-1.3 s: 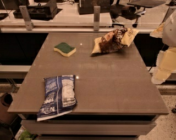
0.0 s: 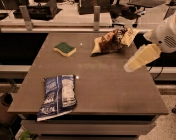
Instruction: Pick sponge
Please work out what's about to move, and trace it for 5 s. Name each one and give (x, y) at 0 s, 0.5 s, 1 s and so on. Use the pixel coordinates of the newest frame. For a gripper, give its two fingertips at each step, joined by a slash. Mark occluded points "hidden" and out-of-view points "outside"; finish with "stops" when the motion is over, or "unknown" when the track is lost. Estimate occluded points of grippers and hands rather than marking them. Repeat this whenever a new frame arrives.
robot gripper: (126, 68)/(144, 35) (114, 62)/(138, 33) (111, 60)/(136, 32) (98, 59)/(124, 34) (84, 60)/(111, 40) (73, 59)/(100, 42) (66, 57)/(92, 42) (61, 56)/(87, 42) (58, 56)/(84, 42) (58, 57)/(83, 42) (57, 56)/(81, 40)

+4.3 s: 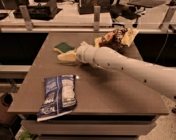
green and yellow sponge: (65, 49) (65, 49) (65, 49) (64, 49) (64, 49) (63, 49) (63, 49) (64, 48) (67, 44) (72, 38) (76, 33)
robot gripper: (59, 57)/(84, 42) (57, 56)/(82, 41) (56, 55)/(78, 41) (56, 54)/(73, 41) (56, 54)/(70, 43) (57, 53)/(68, 44) (58, 52)/(68, 45) (59, 51)/(69, 43) (62, 47)/(71, 40) (66, 41)/(76, 34) (70, 37)/(81, 29)

